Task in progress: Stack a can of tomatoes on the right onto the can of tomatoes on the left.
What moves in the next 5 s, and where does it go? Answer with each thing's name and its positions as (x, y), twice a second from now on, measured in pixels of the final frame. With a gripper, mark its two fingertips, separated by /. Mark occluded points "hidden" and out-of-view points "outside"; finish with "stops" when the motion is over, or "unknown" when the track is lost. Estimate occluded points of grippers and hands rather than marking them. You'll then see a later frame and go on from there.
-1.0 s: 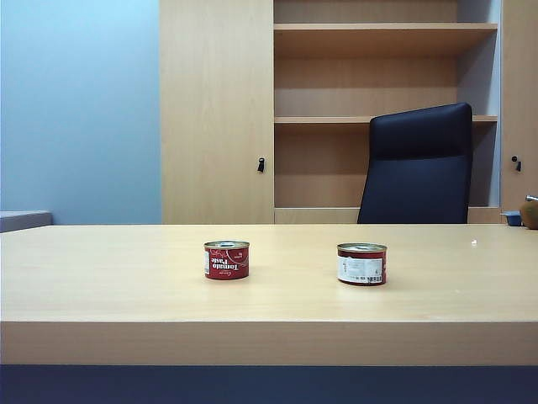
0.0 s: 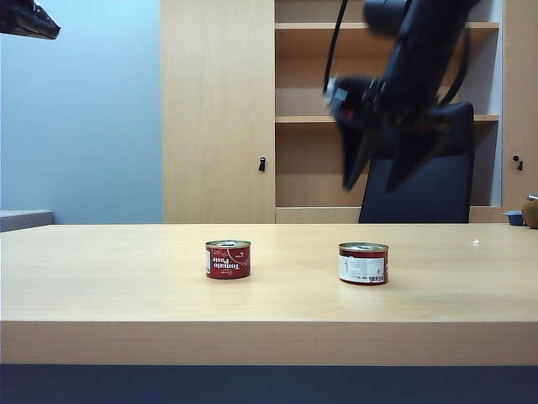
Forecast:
red tomato paste can with white label: (362, 264) (362, 264) (362, 264) (361, 263) (287, 238) (221, 218) (225, 223) (230, 229) stops
robot's left gripper: (59, 33)/(59, 33) (59, 38)/(59, 38) (59, 38)/(59, 38) (59, 38)/(59, 38) (59, 38)/(59, 38) (59, 38)/(59, 38) (59, 38)/(59, 38) (60, 36)/(60, 36) (35, 35)/(35, 35) outside outside
robot's right gripper: (347, 187)/(390, 189) (340, 248)/(383, 246) (334, 273)/(377, 271) (342, 273)/(372, 270) (236, 184)/(265, 185) (205, 224)/(235, 222) (200, 226)/(254, 221) (227, 25)/(227, 25) outside outside outside

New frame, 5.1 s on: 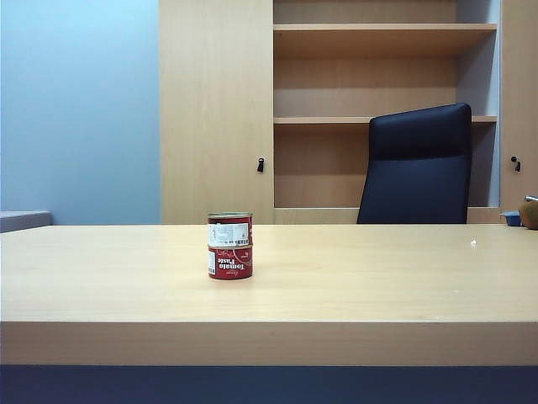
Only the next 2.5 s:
robot's right gripper: outside outside (536, 15)/outside outside outside outside

